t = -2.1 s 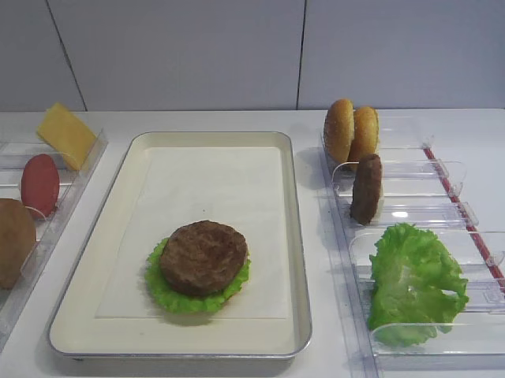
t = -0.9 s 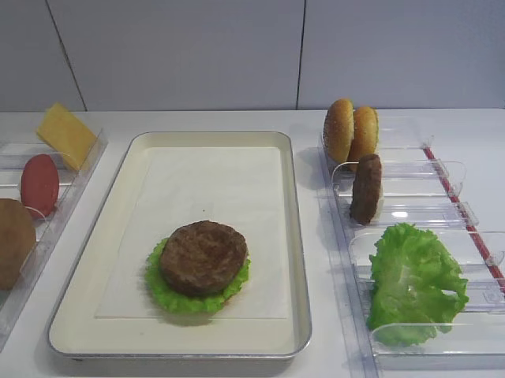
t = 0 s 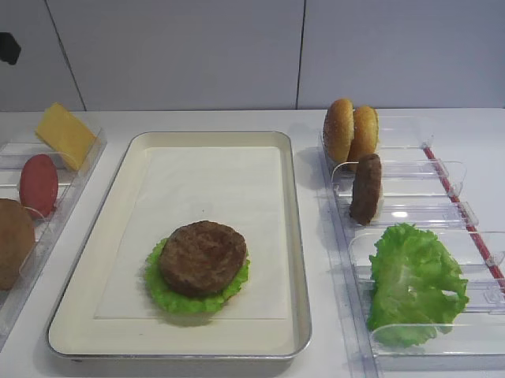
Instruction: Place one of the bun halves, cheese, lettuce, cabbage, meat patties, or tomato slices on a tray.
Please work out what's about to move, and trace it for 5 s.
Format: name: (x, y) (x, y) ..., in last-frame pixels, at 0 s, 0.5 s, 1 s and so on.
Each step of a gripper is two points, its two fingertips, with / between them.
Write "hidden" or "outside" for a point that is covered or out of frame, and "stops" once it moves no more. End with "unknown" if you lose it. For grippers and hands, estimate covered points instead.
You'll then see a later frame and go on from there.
orange-yellow cheese slice: (66, 135) (66, 135) (66, 135) (66, 135) (67, 134) (64, 124) (53, 92) (90, 133) (171, 191) (209, 219) (213, 235)
robot's left gripper: outside (30, 101)/(50, 102) (42, 100)/(61, 100) (45, 110)/(63, 110) (55, 123)/(69, 123) (61, 119)/(61, 119) (44, 71)/(44, 71) (84, 132)/(84, 132) (161, 185)/(161, 185) (205, 214)/(205, 214) (196, 236)/(196, 236)

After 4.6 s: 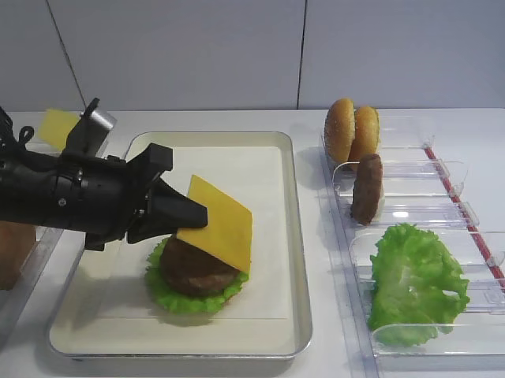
orange-yellow cheese slice: (215, 224) (212, 240) (208, 243) (207, 245) (206, 247) stops
robot's left gripper: (204, 219)/(204, 219) (192, 239)/(192, 239) (187, 245)/(187, 245) (184, 249)/(187, 247) (181, 251)/(189, 246) (170, 245)/(178, 241) (126, 232)/(136, 230) (51, 171)/(63, 172) outside outside outside

